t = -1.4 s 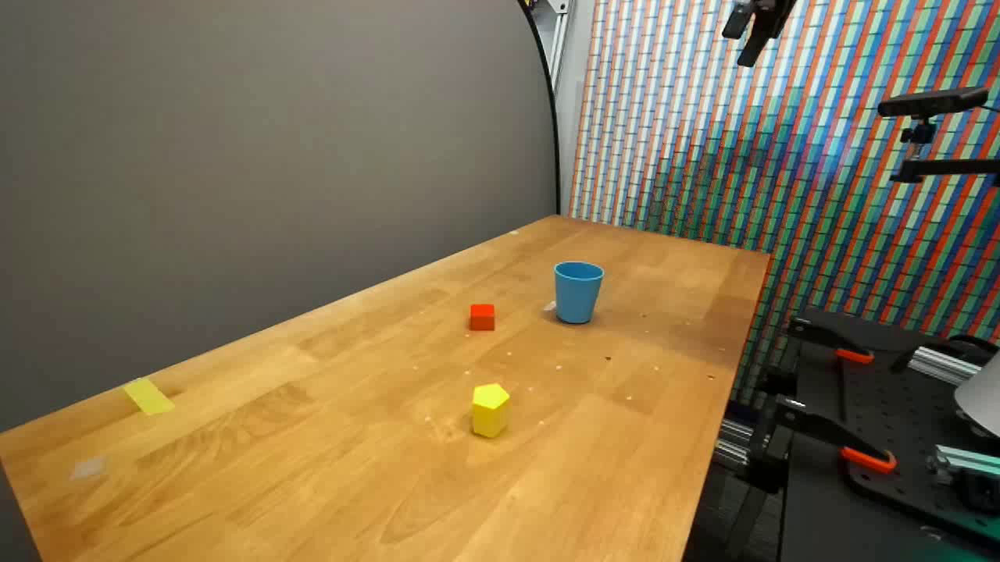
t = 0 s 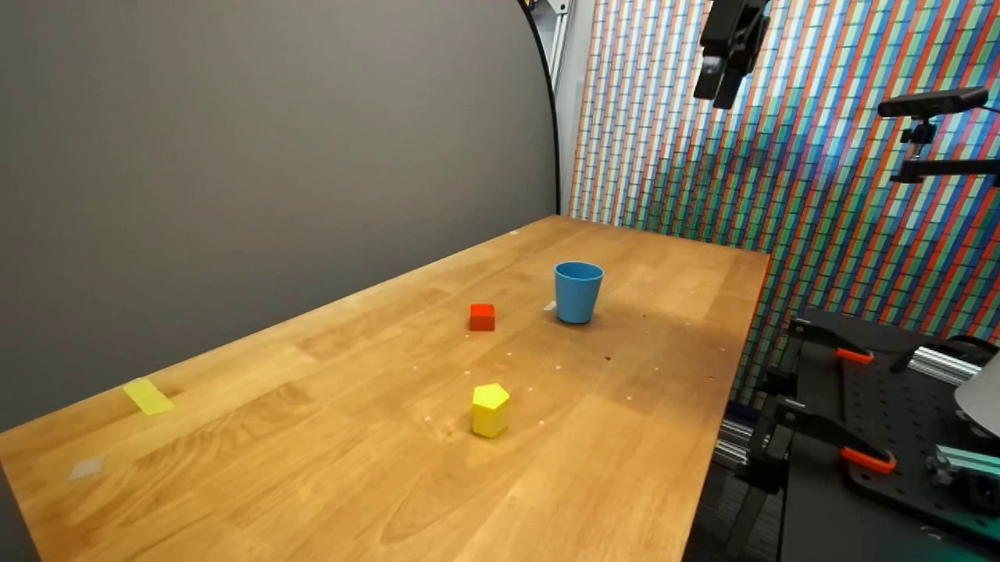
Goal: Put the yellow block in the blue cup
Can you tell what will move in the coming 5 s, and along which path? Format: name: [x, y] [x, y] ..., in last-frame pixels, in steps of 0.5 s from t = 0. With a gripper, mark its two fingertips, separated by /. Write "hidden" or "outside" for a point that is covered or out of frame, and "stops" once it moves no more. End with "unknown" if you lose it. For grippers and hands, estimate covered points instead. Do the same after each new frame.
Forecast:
yellow pentagonal block: [491, 411] [491, 411] [491, 411] [491, 411] [491, 411] [491, 411] [491, 410] [496, 406] [509, 389] [527, 282] [562, 217]
gripper: [719, 109]/[702, 102] [654, 205]/[648, 228] [589, 289]/[587, 326] [536, 340]/[533, 378] [511, 375]/[503, 416] [493, 399]/[483, 438] [472, 412]/[465, 432] [495, 384]/[481, 430] [514, 395]/[506, 423] [529, 290]/[516, 307] [570, 213]/[554, 222]

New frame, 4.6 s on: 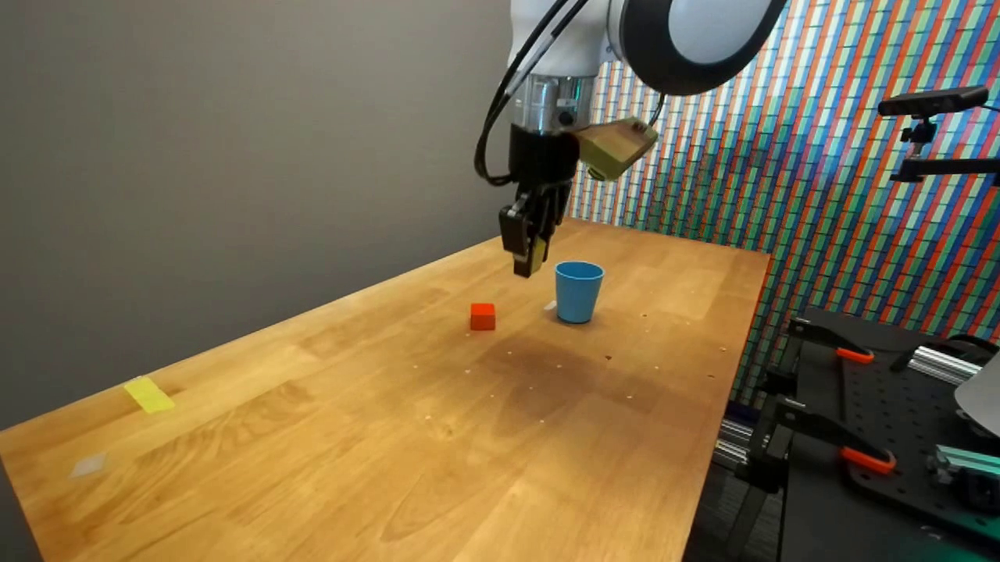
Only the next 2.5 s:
yellow pentagonal block: [531, 254] [569, 208] [582, 236] [586, 258] hidden hidden
gripper: [536, 262]/[522, 277] [576, 214]/[560, 222] [592, 241]/[574, 248] [596, 265]/[573, 274] [593, 234]/[556, 247] [598, 149]/[566, 157]

